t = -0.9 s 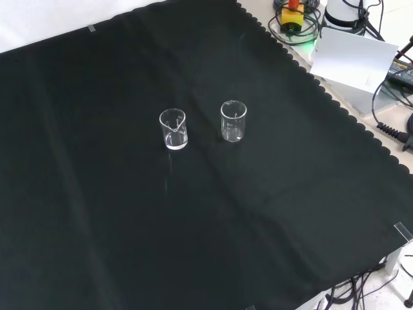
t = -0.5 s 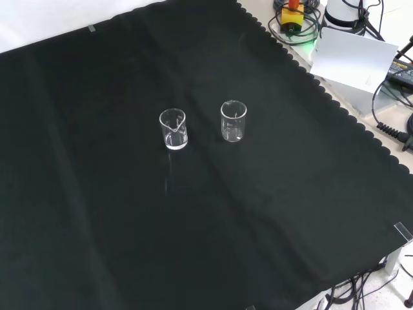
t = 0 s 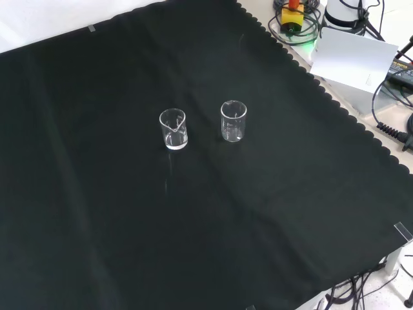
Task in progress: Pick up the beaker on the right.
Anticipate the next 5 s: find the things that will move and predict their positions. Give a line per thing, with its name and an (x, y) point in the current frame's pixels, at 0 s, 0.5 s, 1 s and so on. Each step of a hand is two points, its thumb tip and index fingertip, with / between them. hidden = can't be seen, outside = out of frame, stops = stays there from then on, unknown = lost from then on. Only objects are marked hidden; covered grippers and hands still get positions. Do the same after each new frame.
white five-fingered robot hand: outside outside outside (189, 50)/(148, 47) (186, 67)/(143, 65) (183, 83)/(138, 82) (188, 101)/(141, 102) (191, 108)/(146, 112) (195, 115)/(149, 120) (197, 120)/(152, 127) (194, 122)/(150, 127)

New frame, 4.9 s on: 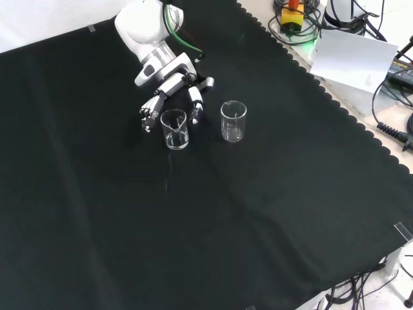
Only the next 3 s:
clear glass beaker with liquid: (175, 129) (175, 129) (175, 129) (175, 130) (176, 130) (171, 117) (167, 103)
white five-fingered robot hand: (194, 121)/(150, 127) (194, 124)/(152, 131) (194, 125)/(152, 133) (193, 129)/(156, 136) (192, 133)/(159, 139) (190, 121)/(155, 124) (187, 110)/(151, 109)

